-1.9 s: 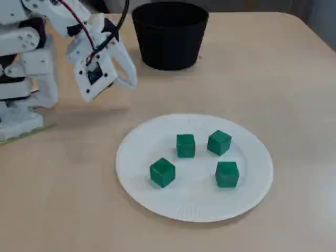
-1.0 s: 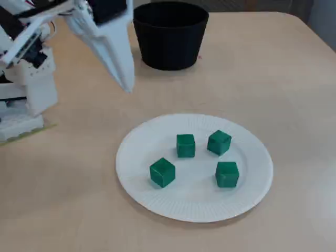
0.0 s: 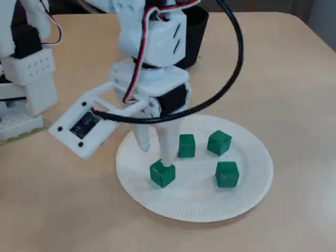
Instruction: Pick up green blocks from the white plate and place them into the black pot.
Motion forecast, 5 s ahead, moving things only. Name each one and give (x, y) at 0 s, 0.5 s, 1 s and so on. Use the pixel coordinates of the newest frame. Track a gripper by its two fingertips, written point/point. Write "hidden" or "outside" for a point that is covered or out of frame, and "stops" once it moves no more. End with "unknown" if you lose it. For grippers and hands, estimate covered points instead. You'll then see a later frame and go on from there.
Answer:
green block: (163, 172) (183, 160) (203, 147) (203, 106) (191, 47) (181, 0) hidden hidden hidden hidden hidden
gripper: (140, 149)/(157, 162) (147, 161)/(172, 180) (171, 180)/(182, 186) (248, 30)/(259, 20) outside (177, 7)/outside (170, 13)/outside (208, 23)/(208, 23) (185, 130)/(185, 130) (195, 151)/(214, 150) (196, 161)/(243, 162)

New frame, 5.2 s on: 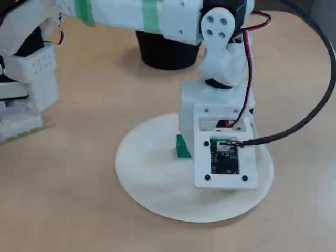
gripper: (202, 167)/(249, 169) (211, 180)/(225, 181) (265, 54)/(281, 47) outside (170, 1)/outside (171, 11)/(180, 0) (167, 50)/(167, 50) (138, 94)/(138, 94) (141, 111)/(145, 126) (153, 122)/(162, 144) (165, 131)/(173, 149)

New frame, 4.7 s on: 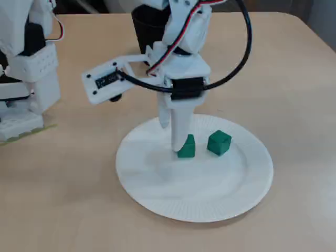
green block: (186, 146) (186, 146) (208, 133) hidden hidden (172, 8) hidden hidden hidden hidden hidden
gripper: (156, 125)/(165, 146) (170, 139)/(178, 156) (184, 146)/(188, 154) (270, 53)/(285, 49) outside (167, 8)/outside (178, 6)/outside (190, 51)/(190, 51) (200, 89)/(200, 89) (189, 118)/(218, 133) (210, 138)/(247, 153)

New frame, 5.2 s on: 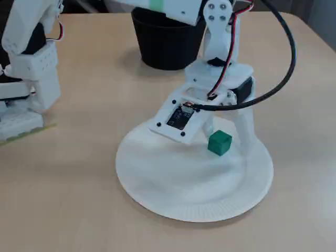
green block: (219, 143) (216, 141) (272, 108) hidden hidden hidden hidden hidden hidden hidden hidden
gripper: (212, 141)/(243, 154) (208, 145)/(220, 151) (265, 116)/(279, 114) outside outside outside outside (159, 7)/(159, 7) (142, 71)/(142, 71) (137, 87)/(137, 87) (137, 87)/(137, 87)

